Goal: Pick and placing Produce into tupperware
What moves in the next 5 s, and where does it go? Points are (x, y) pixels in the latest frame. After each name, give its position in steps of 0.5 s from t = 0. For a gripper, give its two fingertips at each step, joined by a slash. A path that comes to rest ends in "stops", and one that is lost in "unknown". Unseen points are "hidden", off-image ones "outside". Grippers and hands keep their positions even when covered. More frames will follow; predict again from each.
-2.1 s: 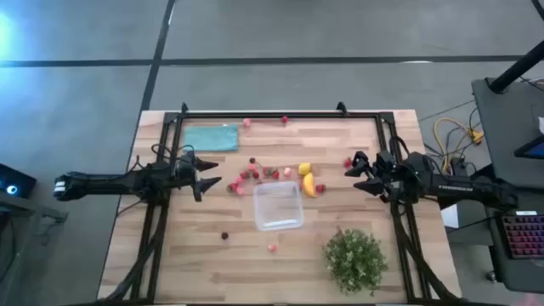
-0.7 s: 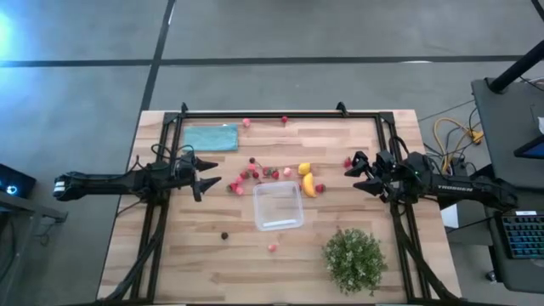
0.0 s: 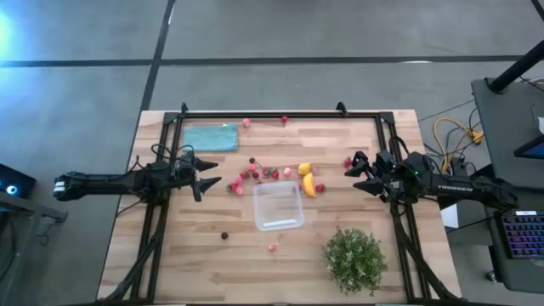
robot's left gripper: (219, 167)/(222, 179) (219, 167)/(222, 179) (219, 167)/(222, 179) (219, 167)/(222, 179) (219, 162)/(222, 173) (207, 147)/(202, 154) (216, 159)/(220, 167) (217, 176)/(220, 184) (225, 181)/(225, 187) (229, 183)/(231, 190) (231, 185)/(233, 191)
robot's right gripper: (353, 183)/(345, 173) (353, 183)/(345, 173) (348, 164)/(344, 156) (356, 137)/(351, 137) (358, 132)/(355, 131) (358, 132)/(354, 132) (345, 136)/(352, 136) (357, 145)/(368, 145) (354, 161)/(366, 160) (344, 162)/(355, 161) (340, 164)/(352, 163)

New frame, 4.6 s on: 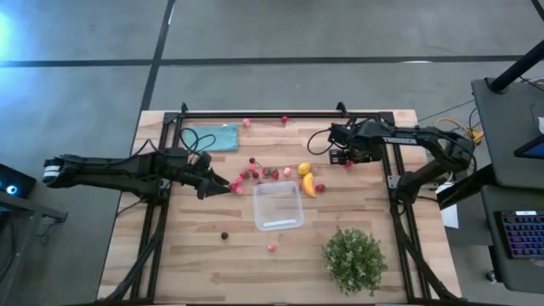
red strawberry: (348, 162) hidden hidden hidden hidden hidden (280, 214) stops
robot's left gripper: (230, 184)/(231, 190) (231, 185)/(233, 191) (232, 185)/(235, 192) (231, 184)/(234, 190) (231, 184)/(234, 192) (231, 189)/(234, 196) (233, 219)/(232, 230) (217, 236)/(219, 247) (222, 232)/(221, 244) stops
robot's right gripper: (344, 163)/(355, 162) (341, 165)/(352, 163) (343, 163)/(349, 161) (317, 174)/(322, 170) (285, 199)/(289, 193) (282, 198)/(288, 185) (323, 178)/(334, 162) (330, 188)/(341, 172) (336, 179)/(348, 166) (336, 173)/(348, 162) (335, 173)/(348, 163)

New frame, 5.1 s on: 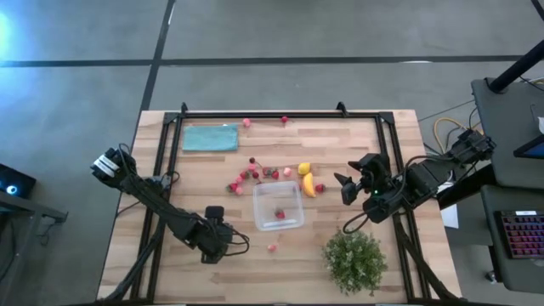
robot's left gripper: (225, 230)/(224, 241) (227, 228)/(226, 239) (227, 233)/(226, 238) (238, 215)/(238, 220) (269, 194)/(269, 204) (243, 205)/(242, 217) (227, 219)/(229, 228) (217, 222)/(221, 230) (209, 218)/(212, 227) (211, 214)/(213, 223) (209, 212)/(211, 222)
robot's right gripper: (335, 173)/(348, 163) (335, 173)/(348, 163) (335, 174)/(348, 163) (335, 176)/(347, 166) (334, 177)/(348, 167) (327, 206)/(338, 191) (313, 226)/(320, 210) (296, 243)/(299, 224) (278, 262)/(282, 243) (267, 265)/(273, 248) (266, 259)/(273, 244)

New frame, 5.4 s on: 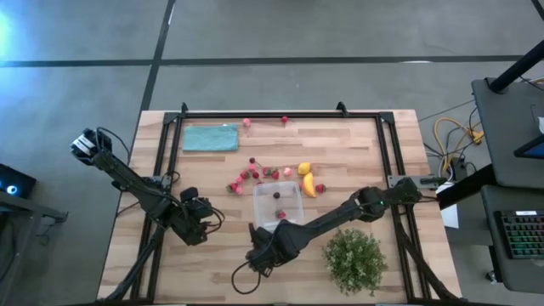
robot's left gripper: (209, 212)/(211, 221) (208, 214)/(210, 223) (207, 215)/(208, 225) (207, 215)/(208, 225) (207, 216)/(209, 225) (207, 216)/(209, 225) (207, 216)/(209, 226) (212, 219)/(213, 229) (210, 220)/(212, 229) (213, 211)/(215, 220) (215, 199)/(217, 207)
robot's right gripper: (265, 255)/(273, 241) (263, 250)/(275, 242) (263, 248)/(275, 241) (263, 252)/(274, 243) (268, 252)/(276, 244) (270, 252)/(275, 247) (257, 251)/(261, 247) (271, 207)/(275, 203) (286, 207)/(295, 194) (301, 173)/(313, 163) (322, 192)/(331, 180)

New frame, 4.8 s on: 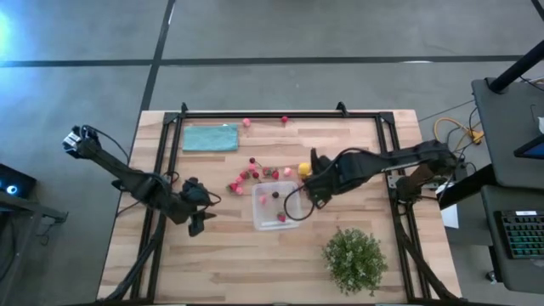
red strawberry: hidden hidden hidden (320, 188) hidden hidden hidden hidden (274, 207) stops
robot's left gripper: (215, 204)/(216, 214) (218, 189)/(221, 197) (217, 164)/(223, 171) (219, 159)/(224, 166) (220, 159)/(226, 166) (220, 159)/(226, 167) (221, 159)/(227, 166) (222, 159)/(227, 166) (222, 162)/(227, 170) stops
robot's right gripper: (323, 189)/(334, 178) (322, 196)/(327, 183) (320, 195)/(323, 182) (318, 194)/(322, 182) (316, 191)/(321, 179) (319, 190)/(322, 182) (313, 188)/(316, 182) (281, 199)/(284, 192) (289, 187)/(299, 176) (301, 181)/(315, 178) (299, 183)/(313, 182)

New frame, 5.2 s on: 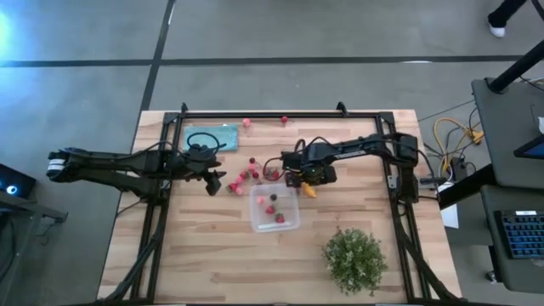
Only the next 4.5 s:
red strawberry: (270, 210) (268, 213) (268, 214) (267, 214) (263, 226) stops
yellow banana: (308, 185) (310, 185) (303, 185) (280, 195) (271, 208) stops
robot's right gripper: (299, 187)/(313, 185) (301, 183)/(312, 180) (305, 181)/(312, 179) (275, 185)/(282, 183) (283, 192)/(290, 186) (302, 193)/(303, 182) (299, 197)/(298, 186) (296, 200)/(295, 189) (292, 196)/(292, 186) (295, 195)/(295, 188)

